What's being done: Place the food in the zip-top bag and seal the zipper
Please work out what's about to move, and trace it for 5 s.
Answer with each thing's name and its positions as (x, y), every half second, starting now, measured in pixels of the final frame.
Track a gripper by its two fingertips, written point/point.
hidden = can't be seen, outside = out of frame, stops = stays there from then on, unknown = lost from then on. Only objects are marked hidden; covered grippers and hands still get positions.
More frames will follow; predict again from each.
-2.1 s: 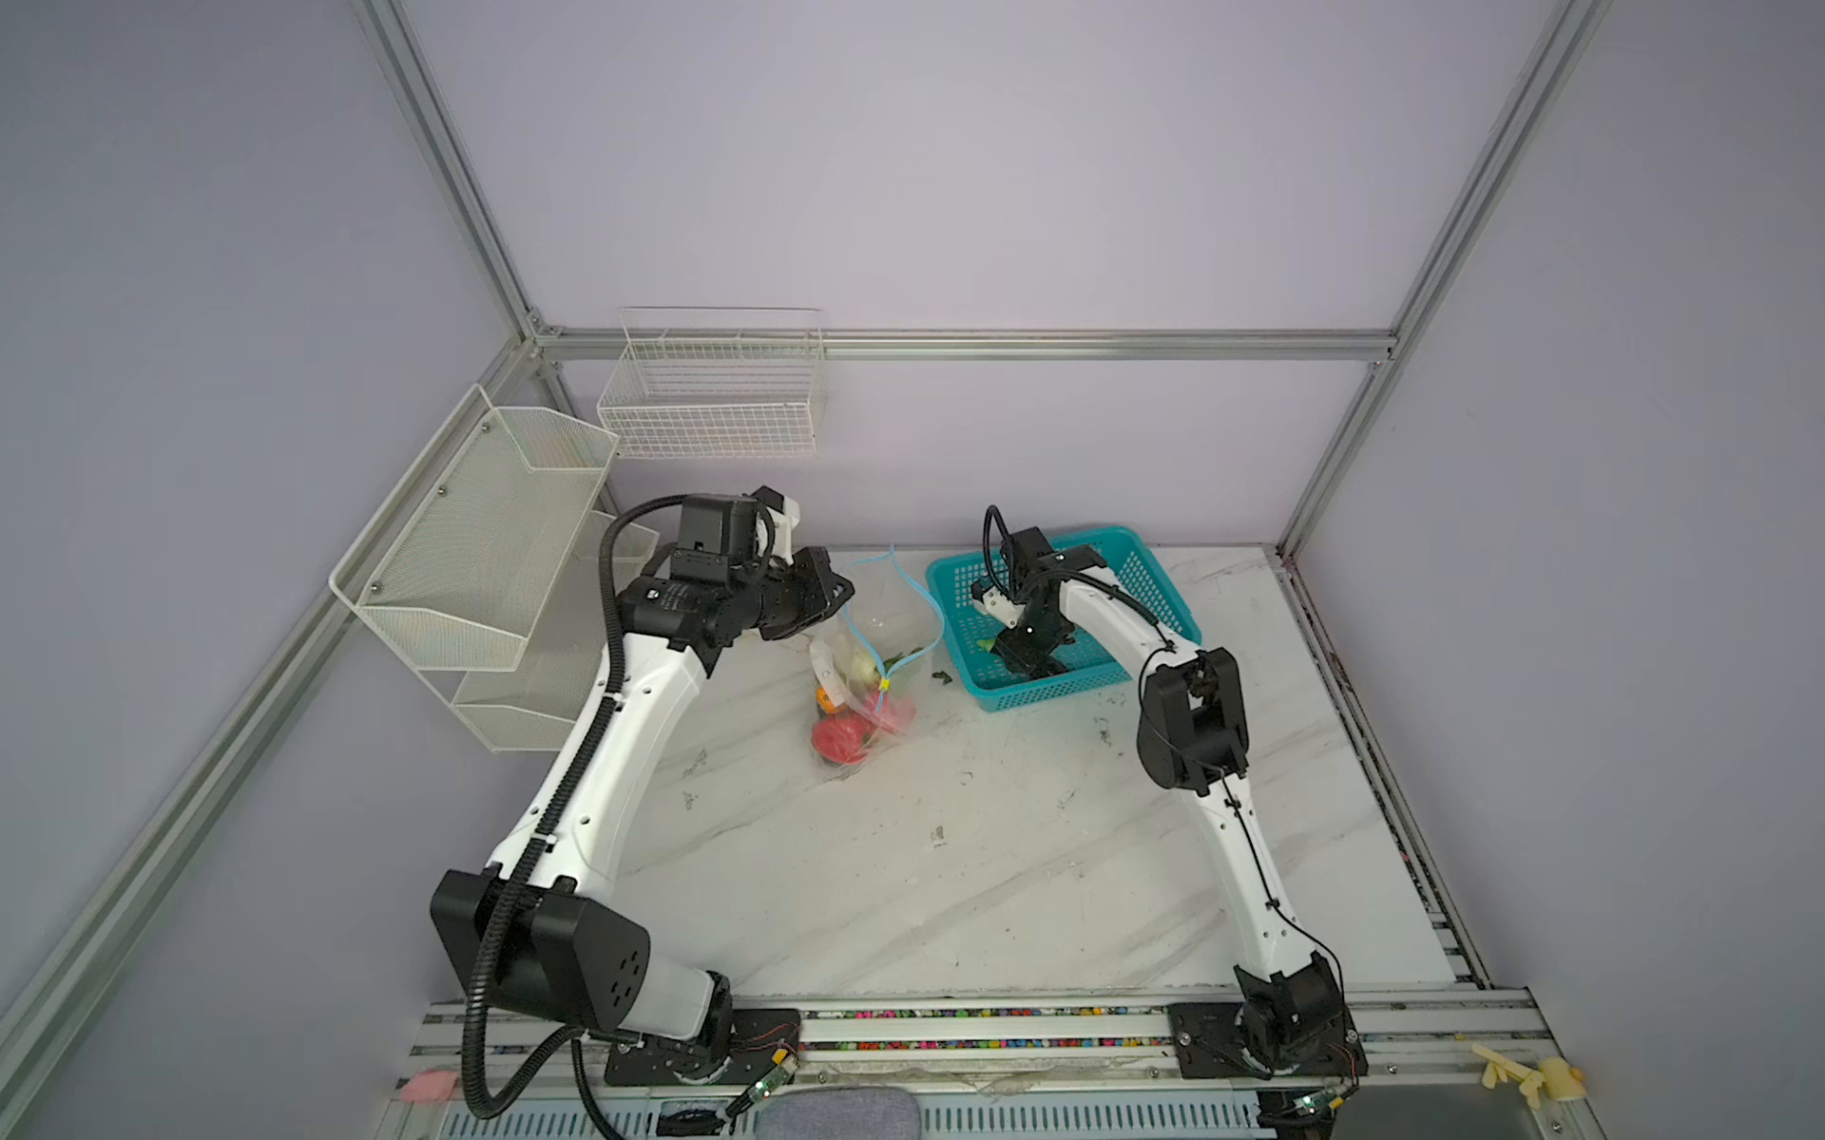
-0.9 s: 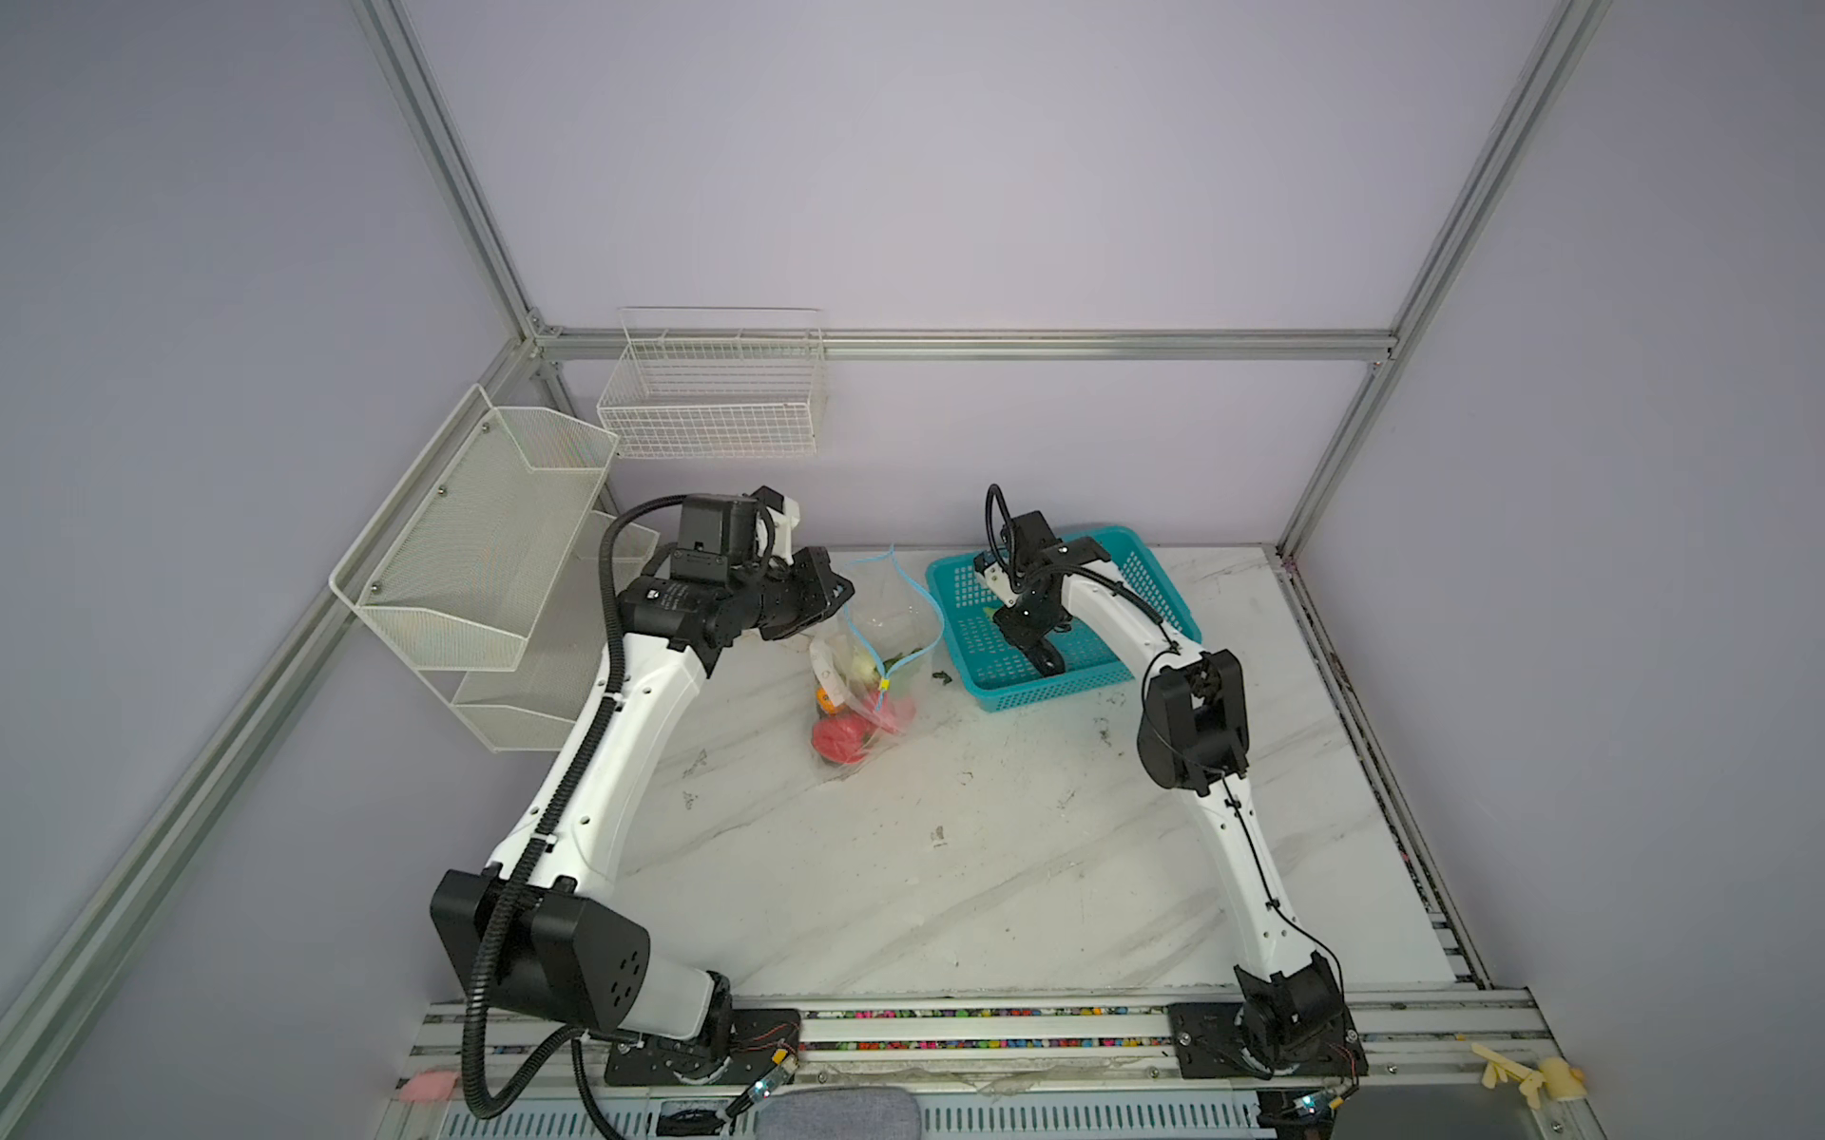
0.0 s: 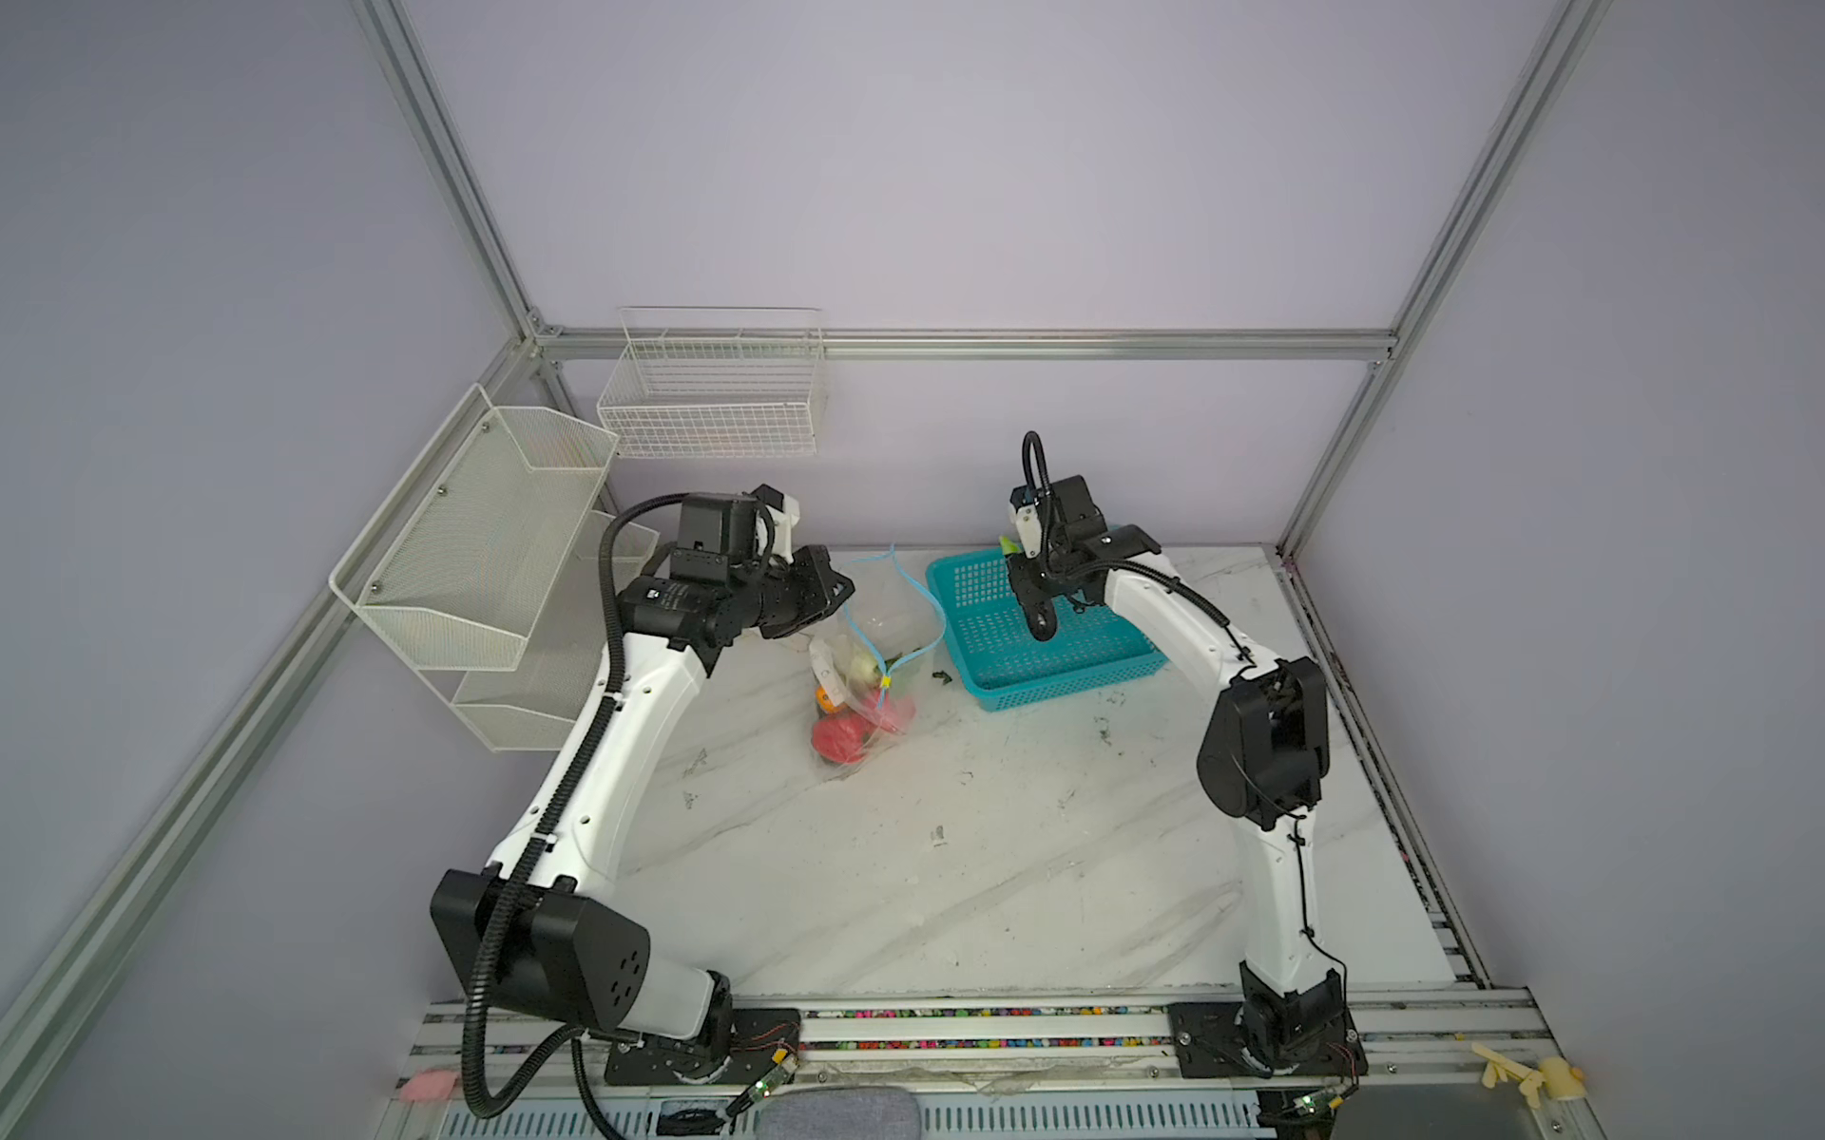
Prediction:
dark eggplant with green stem: (1029, 587) (1015, 519) (938, 547) (906, 617) (874, 687) (864, 715) stops
robot's right gripper: (1012, 580)/(1033, 573) (998, 501)/(1024, 500) (927, 529)/(951, 528) (891, 549)/(918, 545) (860, 580)/(889, 575) (857, 582)/(891, 575) (951, 595)/(994, 586) (1038, 701)/(1076, 701) (1032, 687)/(1069, 687) (1016, 654)/(1052, 653) (1009, 637)/(1044, 636)

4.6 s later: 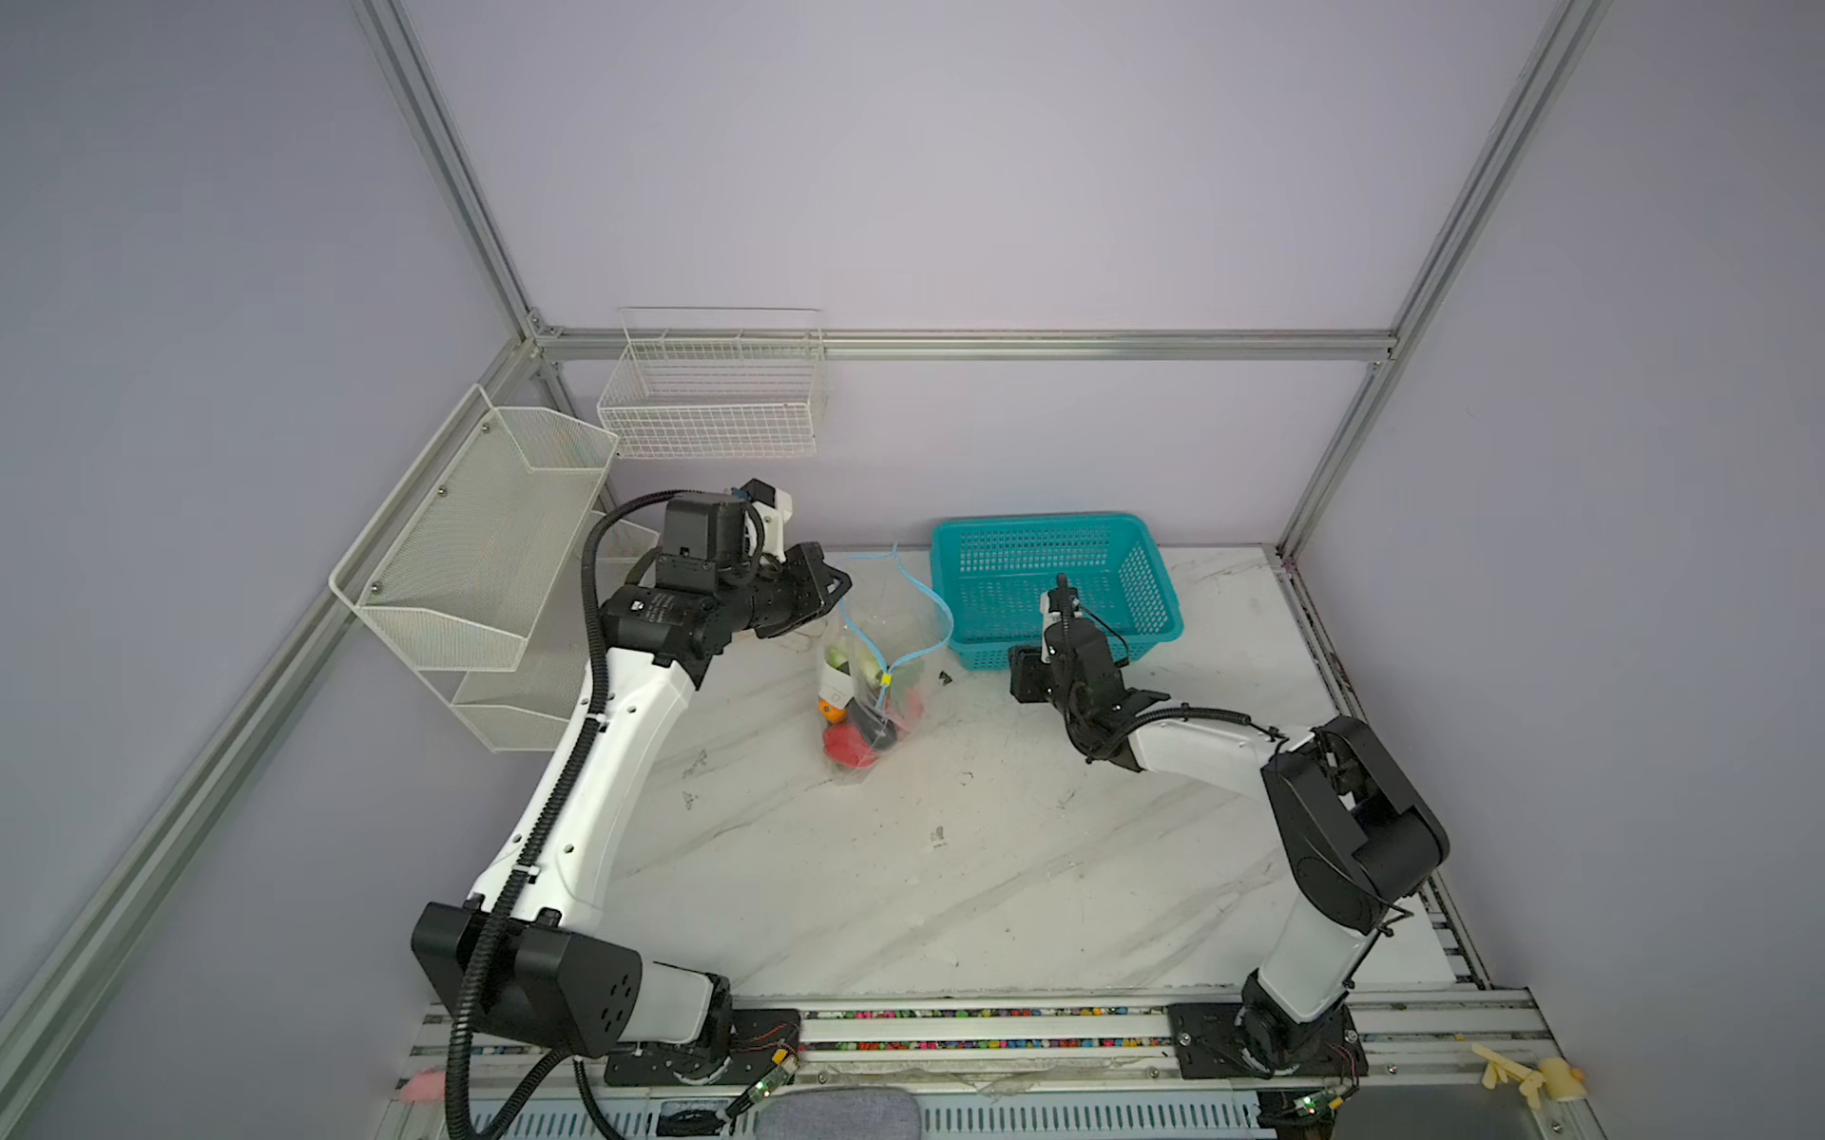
dark eggplant with green stem: (870, 718) (870, 718) (870, 718) (869, 722) (868, 727) (874, 731) (911, 737) (940, 730) (937, 717) stops
clear zip-top bag with blue zipper: (878, 664) (878, 664) (878, 664) (877, 668) (876, 673) (885, 680) (930, 700) (965, 706) stops
robot's left gripper: (849, 581)/(850, 580) (849, 581)/(850, 580) (849, 581)/(850, 581) (855, 588)/(856, 587) (855, 590)/(856, 589) (857, 596)/(859, 595) (904, 619)/(906, 618) (913, 631)/(936, 625) (886, 653)/(933, 658) (882, 724)/(922, 742) (902, 714)/(920, 725)
robot's right gripper: (1013, 651)/(1049, 650) (1009, 633)/(1045, 632) (1000, 613)/(1038, 609) (962, 579)/(987, 579) (907, 617)/(923, 615) (914, 620)/(915, 620) (940, 614)/(941, 614) (954, 627)/(955, 627) (961, 606)/(962, 606) stops

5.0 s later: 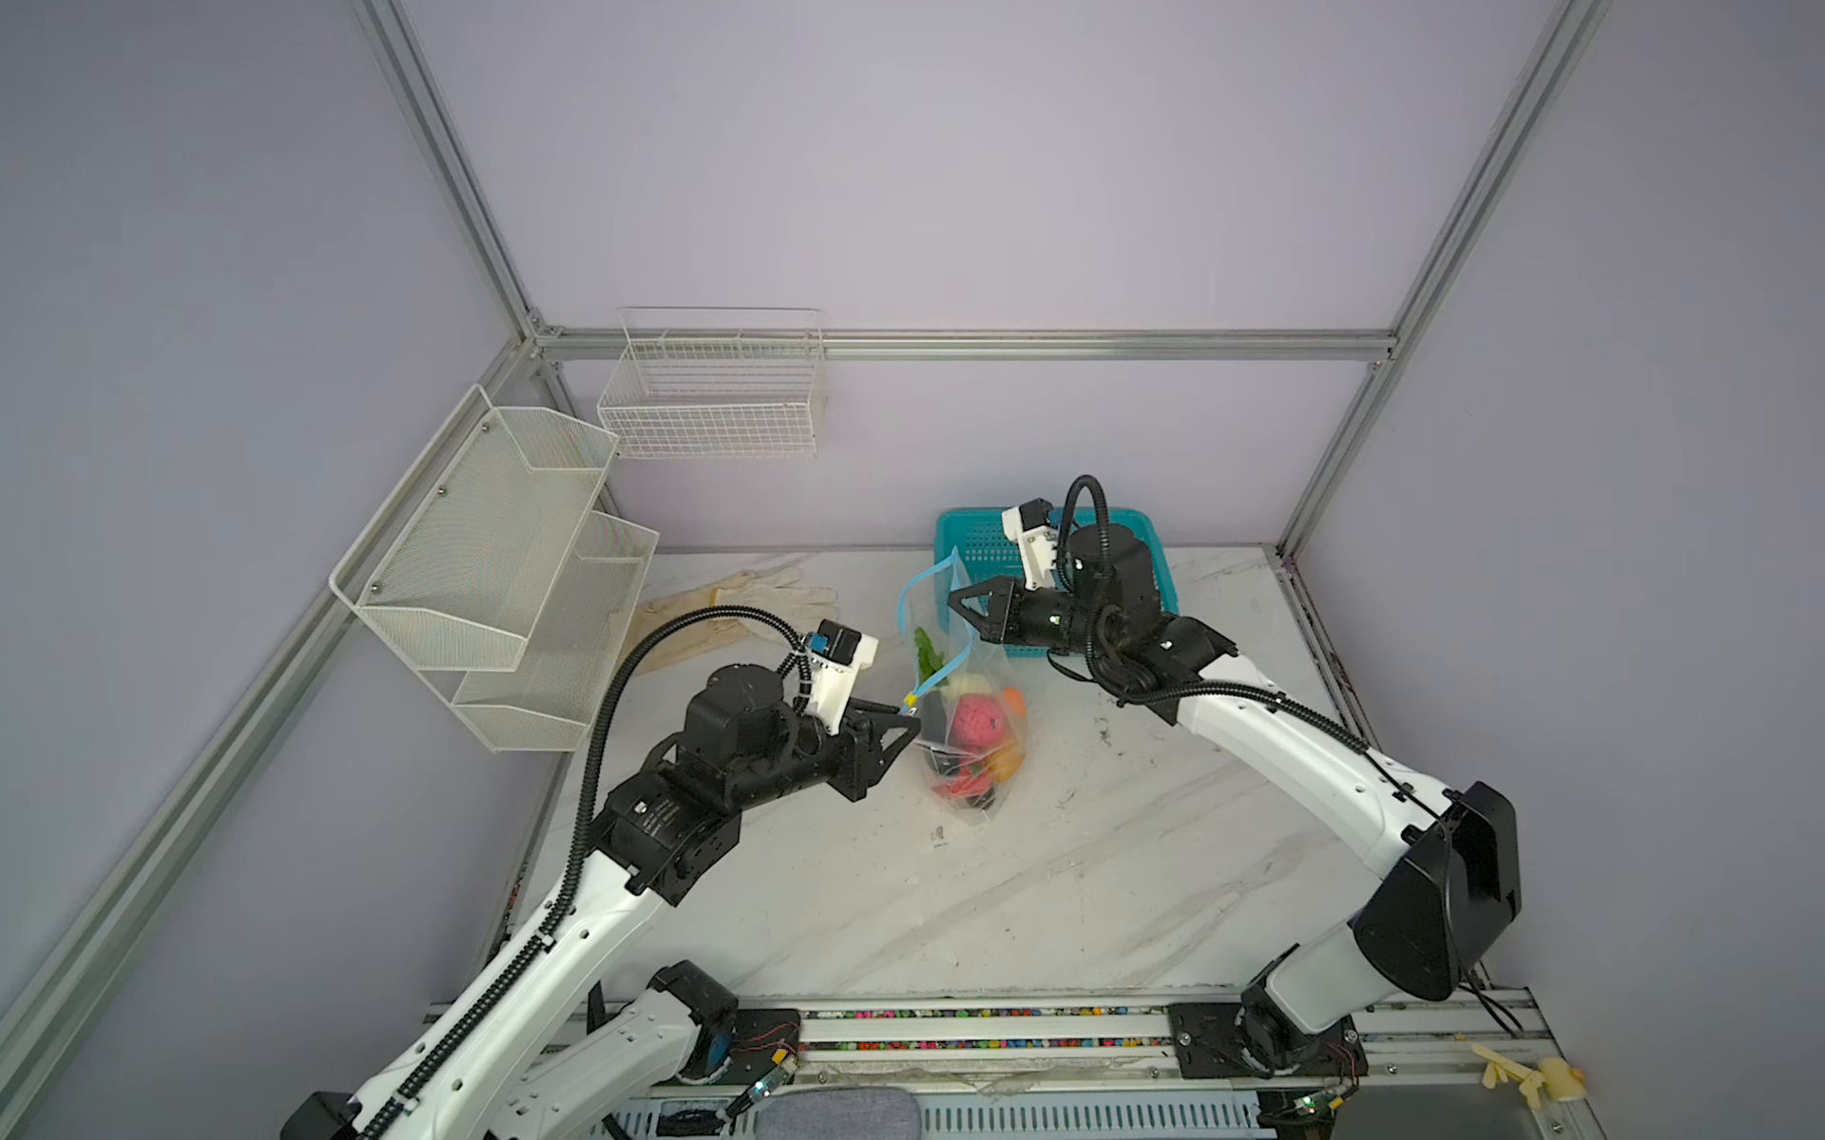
dark eggplant with green stem: (935, 710) (934, 712) (933, 713) (932, 715) (929, 723) (925, 731) (921, 738) (912, 746) (902, 755) (892, 760) (885, 758)
clear zip-top bag with blue zipper: (964, 693) (962, 692) (960, 691) (958, 690) (953, 704) (949, 718) (944, 732) (933, 745) (922, 757) (911, 761) (903, 761)
robot's left gripper: (902, 714)/(920, 725) (906, 718)/(919, 726) (904, 717)/(906, 718) (906, 701)/(908, 703) (912, 685)/(914, 686) (908, 679)/(910, 680) (902, 674)/(903, 676) stops
robot's right gripper: (952, 597)/(953, 597) (952, 597)/(953, 597) (952, 597)/(953, 597) (963, 595)/(964, 595) (970, 593)/(994, 589) (989, 648)/(993, 602) (927, 678)/(921, 638) (920, 678)/(913, 644) (906, 684)/(897, 647) (908, 686)/(897, 639) (892, 685)/(879, 647)

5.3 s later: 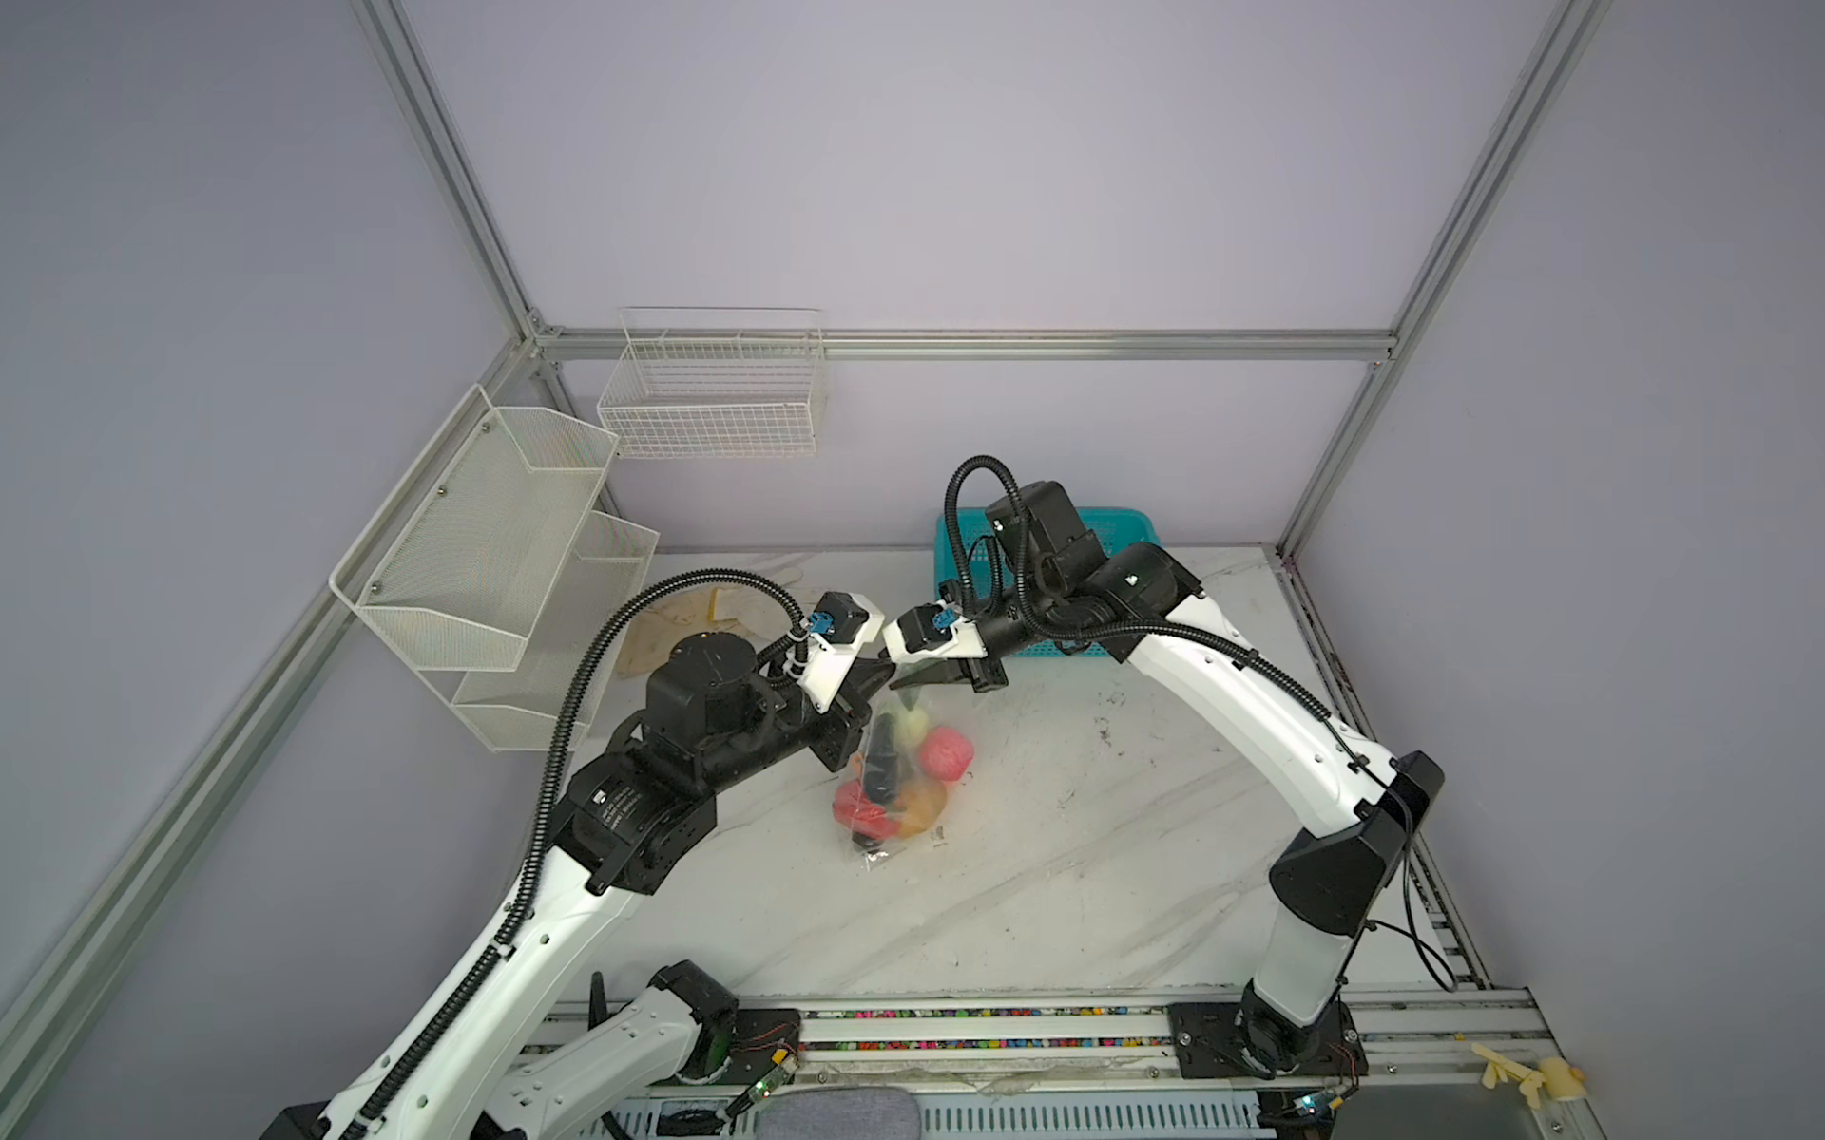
robot's left gripper: (892, 666)/(894, 668) (886, 670)/(888, 672) (884, 670)/(886, 672) (883, 669)/(885, 671) (882, 669)/(884, 670) (881, 670)/(882, 672) (880, 670)/(882, 672) (879, 671)/(881, 673) (875, 673)/(877, 675) (858, 667)/(860, 668) (832, 662)/(834, 663)

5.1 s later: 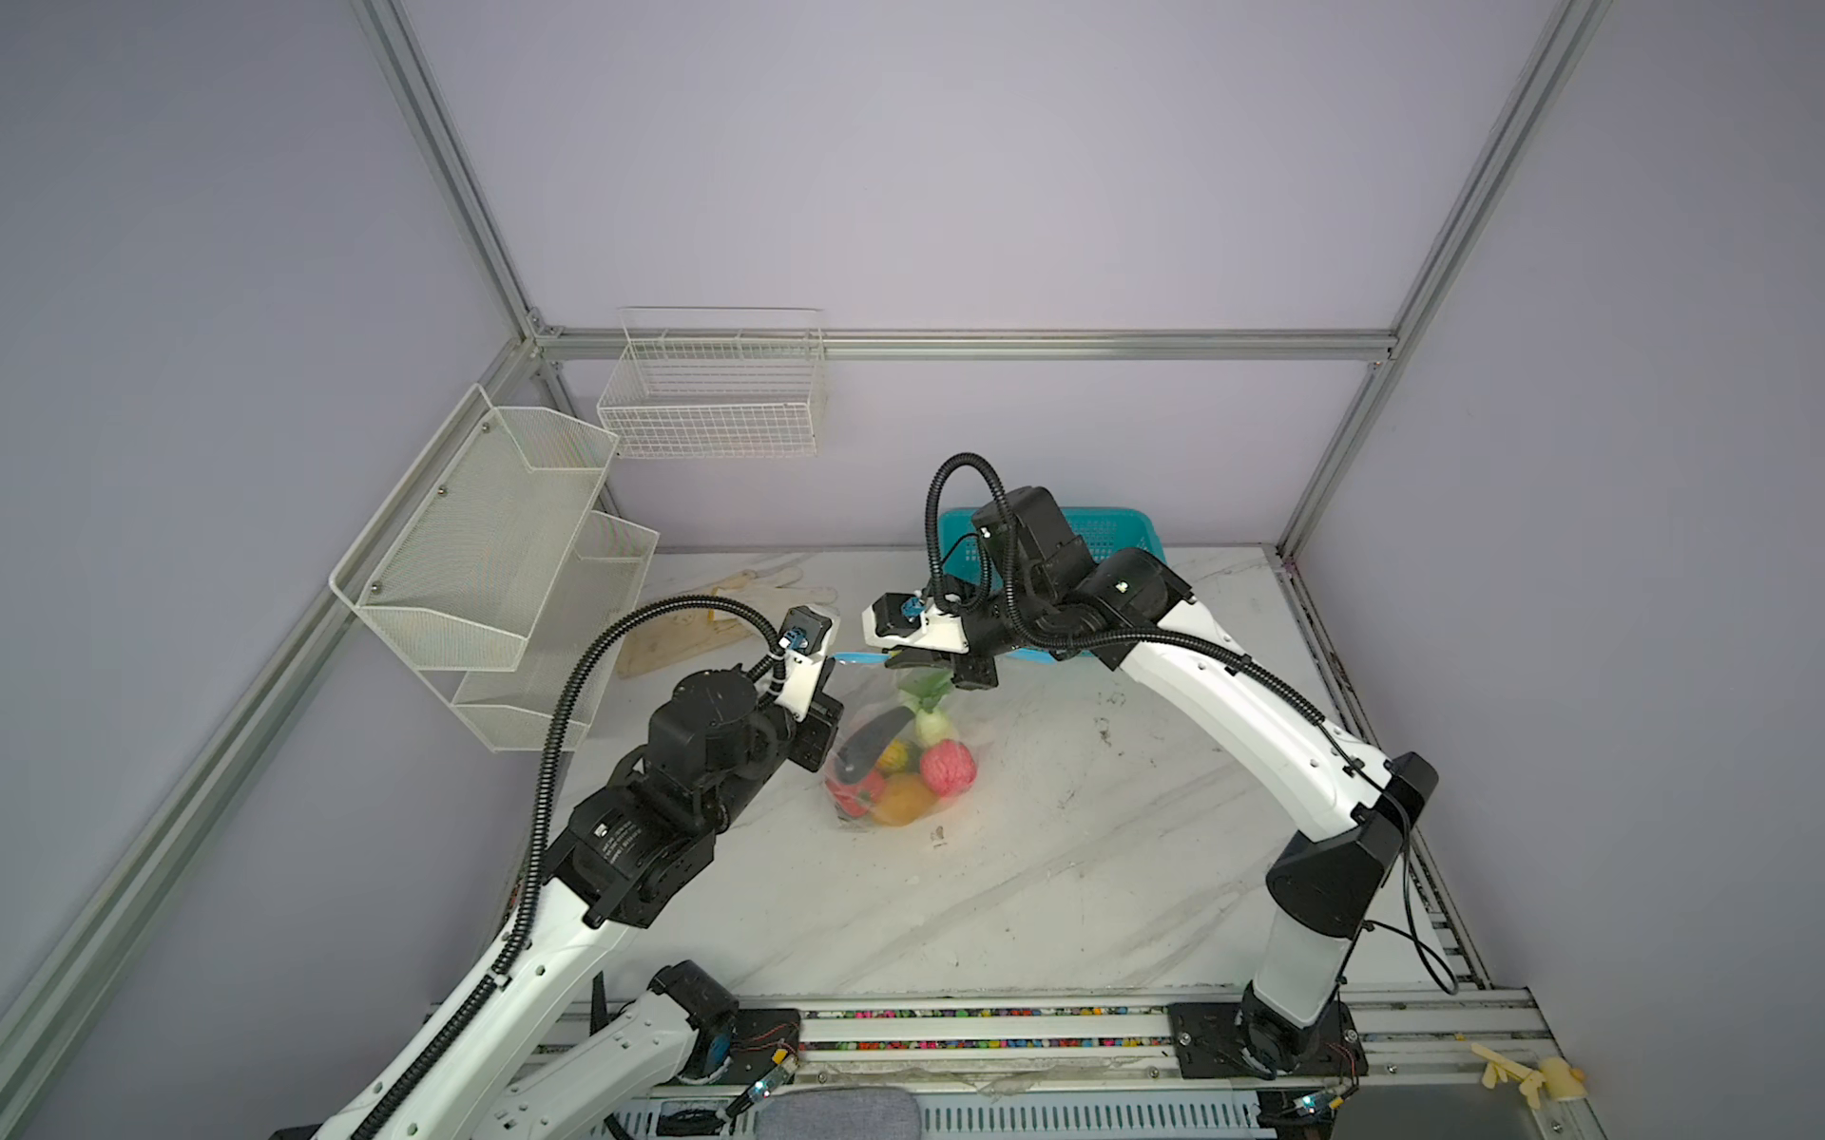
robot's left gripper: (827, 660)/(829, 661) (771, 652)/(773, 653) (788, 639)/(828, 655) (854, 604)/(884, 630) (874, 638)/(881, 645) (866, 645)/(867, 646) (824, 636)/(825, 636) (782, 631)/(784, 632) (769, 634)/(771, 634) stops
robot's right gripper: (891, 662)/(890, 654) (919, 650)/(919, 642) (930, 647)/(930, 640) (928, 651)/(928, 643) (928, 652)/(927, 644) (923, 651)/(923, 644) (924, 646)/(924, 639) (930, 640)/(930, 632) (949, 640)/(948, 632) stops

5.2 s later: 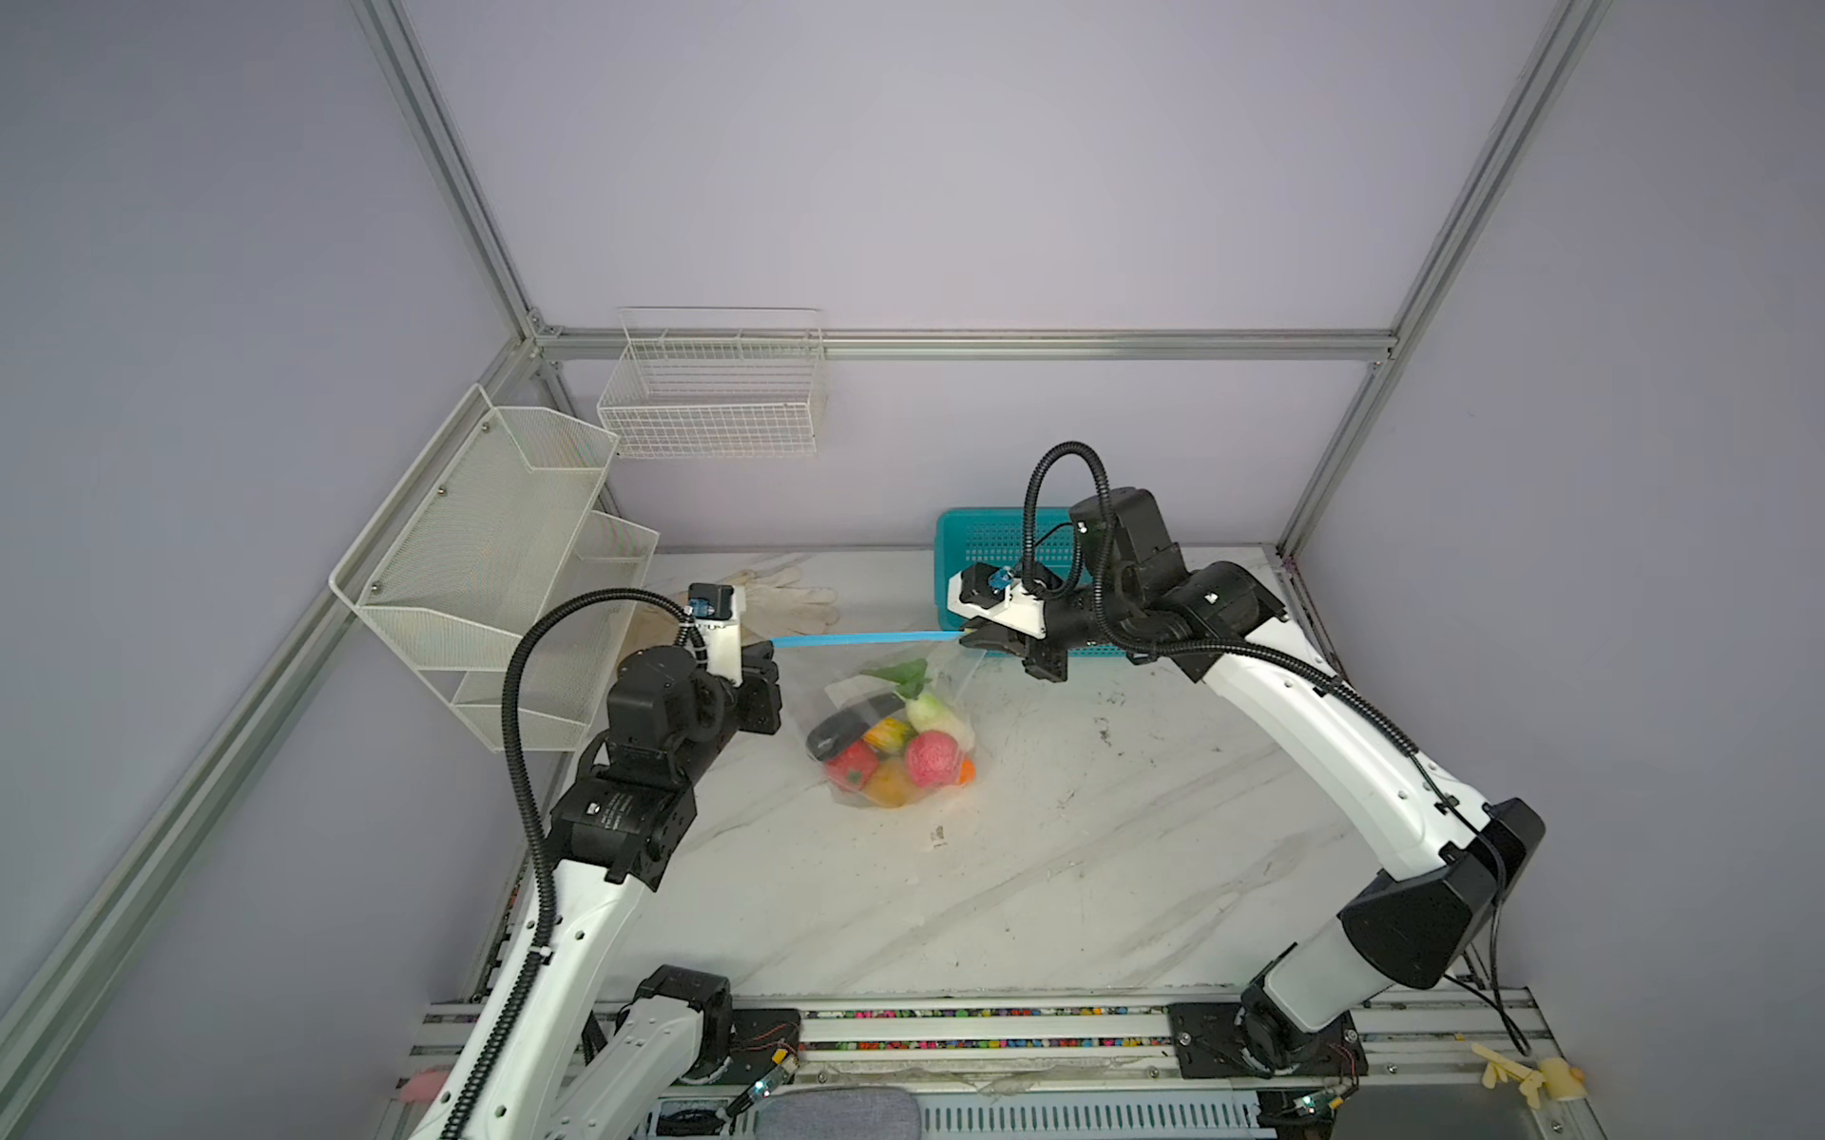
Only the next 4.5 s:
dark eggplant with green stem: (856, 724) (852, 766) (833, 795) (820, 789) (818, 775) (816, 761) (816, 760) (816, 756) stops
clear zip-top bag with blue zipper: (884, 721) (882, 760) (865, 792) (854, 786) (853, 767) (849, 757) stops
robot's left gripper: (764, 646)/(766, 646) (756, 687)/(758, 687) (736, 715)/(738, 715) (736, 678)/(738, 678) (749, 677)/(751, 677) (704, 683)/(743, 674) (691, 628)/(764, 611) (739, 718)/(802, 695) (743, 737)/(804, 711) (741, 743)/(802, 715)
robot's right gripper: (966, 639)/(966, 632) (982, 679)/(982, 671) (950, 701)/(951, 693) (923, 656)/(923, 650) (914, 651)/(914, 646) (930, 633)/(934, 609) (925, 649)/(929, 611) (855, 801)/(855, 769) (860, 818)/(864, 780) (866, 825)/(872, 780)

